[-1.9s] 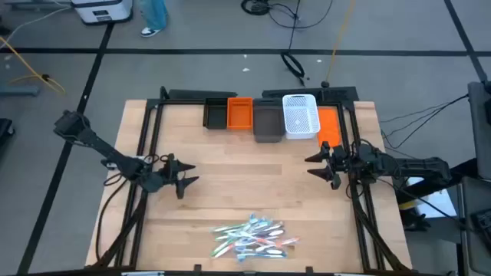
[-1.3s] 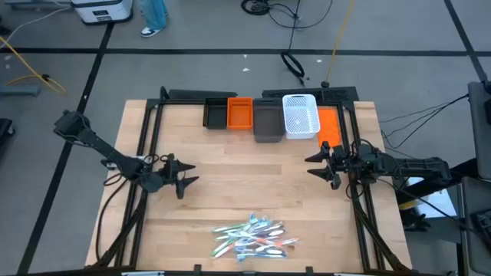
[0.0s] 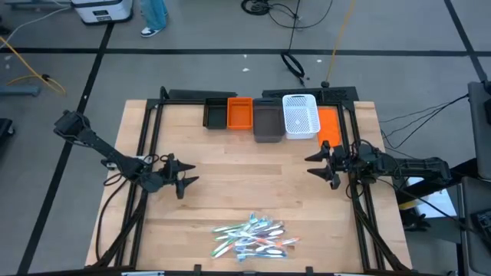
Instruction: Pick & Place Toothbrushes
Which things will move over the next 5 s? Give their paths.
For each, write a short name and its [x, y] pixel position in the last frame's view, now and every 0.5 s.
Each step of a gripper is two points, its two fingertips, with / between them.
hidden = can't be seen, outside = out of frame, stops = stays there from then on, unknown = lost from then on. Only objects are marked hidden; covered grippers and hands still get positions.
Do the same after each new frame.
robot's left gripper: [196, 168]/[199, 178] [196, 168]/[199, 178] [196, 166]/[199, 177] [198, 167]/[201, 177] [196, 158]/[200, 168] [196, 153]/[201, 162] [199, 158]/[203, 167] stops
robot's right gripper: [306, 172]/[304, 162] [305, 169]/[304, 159] [311, 162]/[309, 152] [306, 158]/[304, 148] [276, 175]/[275, 167] [263, 209]/[261, 200] [257, 231]/[255, 222] [252, 243]/[251, 234] [253, 239]/[252, 233] [253, 236]/[253, 236] [252, 233]/[252, 233]

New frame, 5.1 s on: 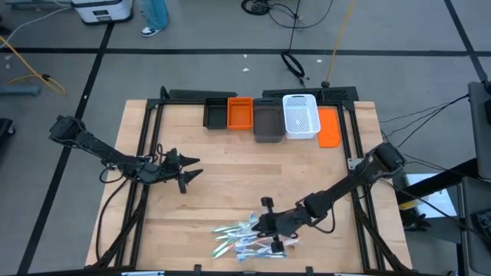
pink wrapped toothbrush: [257, 235] [243, 203] [235, 182] [232, 174] [232, 173] [233, 172] [231, 161] [226, 133] [226, 112] [234, 106] [237, 105]
robot's left gripper: [200, 161]/[203, 170] [202, 163]/[202, 174] [203, 163]/[202, 174] [226, 165]/[227, 178] [236, 168]/[236, 180] [236, 174]/[236, 174] [233, 165]/[233, 165] [231, 132]/[231, 132] [229, 113]/[229, 113] [240, 106]/[240, 106] [238, 102]/[239, 102]
robot's right gripper: [252, 230]/[252, 229] [242, 200]/[242, 200] [231, 177]/[231, 177] [230, 172]/[230, 172] [230, 172]/[230, 172] [230, 171]/[230, 171] [238, 164]/[240, 159] [247, 187]/[249, 179] [248, 191]/[249, 182] stops

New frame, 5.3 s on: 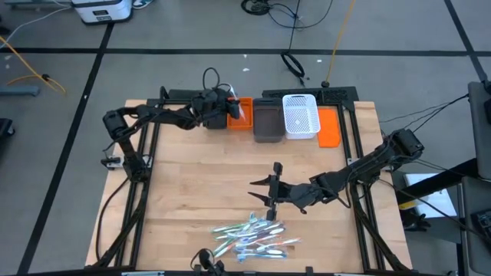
robot's left gripper: [238, 102]/[239, 102] [239, 105]/[239, 105] [239, 108]/[240, 108] [237, 109]/[241, 111] [237, 108]/[244, 113] [237, 109]/[243, 114] [235, 111]/[242, 115] [233, 109]/[240, 114] [225, 124]/[230, 131] [228, 148]/[231, 156] [228, 169]/[230, 179]
robot's right gripper: [249, 192]/[250, 184] [248, 192]/[249, 184] [248, 192]/[250, 184] [248, 192]/[250, 184] [248, 192]/[250, 184] [248, 192]/[250, 184] [248, 191]/[250, 184] [248, 191]/[250, 184] [252, 206]/[252, 198] [256, 225]/[255, 218] [261, 234]/[260, 229]

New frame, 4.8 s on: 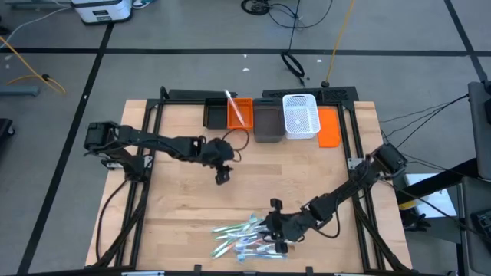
purple wrapped toothbrush: [263, 232] [263, 232] [263, 231] [261, 227] [256, 213] [256, 199] [256, 184] [256, 184] [255, 184] [255, 184] [251, 179]
robot's left gripper: [230, 160]/[232, 170] [224, 180]/[226, 190] [224, 184]/[226, 194] [226, 184]/[228, 194] [227, 184]/[229, 194] [236, 184]/[238, 195] [249, 183]/[250, 195] [251, 180]/[251, 194] [251, 172]/[250, 186] [251, 181]/[250, 184] [252, 183]/[252, 183]
robot's right gripper: [259, 233]/[259, 226] [261, 235]/[261, 230] [261, 232]/[261, 229] [260, 229]/[260, 229] [259, 213]/[259, 213] [262, 192]/[262, 192] [257, 184]/[257, 184] [257, 184]/[257, 184] [256, 187]/[256, 187] stops

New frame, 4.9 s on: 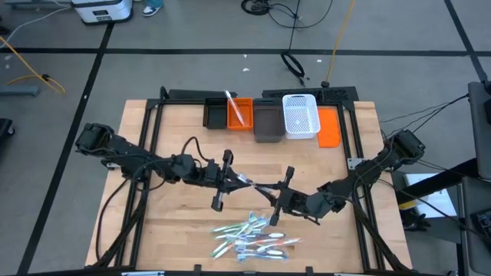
purple wrapped toothbrush: [255, 184] [238, 158] [221, 131] [213, 110] hidden hidden [211, 103] [212, 102] [219, 101] [225, 101] [225, 101]
robot's left gripper: [251, 183]/[251, 184] [245, 169]/[245, 169] [224, 132]/[224, 132] [215, 111]/[215, 111] [215, 104]/[215, 104] [212, 103]/[212, 103] [212, 103]/[213, 103] [210, 100]/[213, 103] [208, 99]/[214, 103] [212, 104]/[217, 108] [222, 136]/[225, 142]

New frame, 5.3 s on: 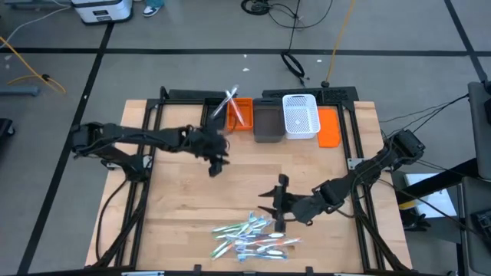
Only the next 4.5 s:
green wrapped toothbrush: [239, 226] [239, 226] [239, 226] [239, 226] [241, 222] [242, 216] [241, 204] [238, 200] [237, 194] [236, 188]
robot's left gripper: [228, 157]/[229, 164] [229, 181]/[229, 189] [227, 190]/[226, 199] [227, 190]/[226, 199] [227, 190]/[226, 199] [229, 191]/[228, 199] [234, 192]/[233, 201] [238, 198]/[237, 206] [238, 201]/[238, 201] [236, 196]/[236, 196]
robot's right gripper: [258, 207]/[259, 197] [262, 222]/[263, 214] [263, 225]/[263, 217] [263, 226]/[263, 218] [261, 224]/[261, 223] [265, 216]/[265, 215] [263, 205]/[263, 204] [258, 202]/[258, 201] [259, 201]/[259, 200] [264, 199]/[264, 194]

